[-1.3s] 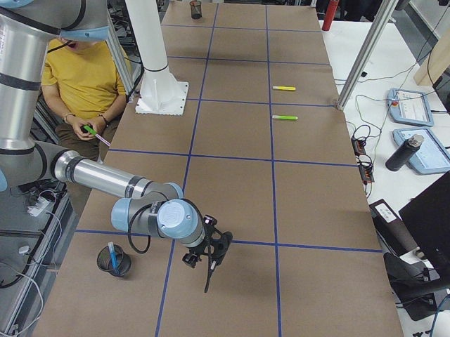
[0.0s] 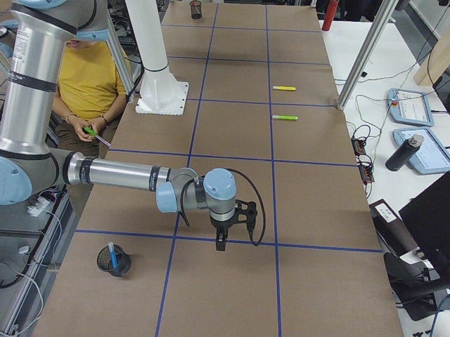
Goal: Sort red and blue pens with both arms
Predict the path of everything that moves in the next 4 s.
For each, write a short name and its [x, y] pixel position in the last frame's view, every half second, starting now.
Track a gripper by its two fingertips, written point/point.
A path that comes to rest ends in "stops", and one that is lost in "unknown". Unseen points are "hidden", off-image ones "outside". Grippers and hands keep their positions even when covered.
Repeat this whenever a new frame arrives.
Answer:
robot's right gripper: [226, 222]/[223, 246] [222, 213]/[220, 237] stops

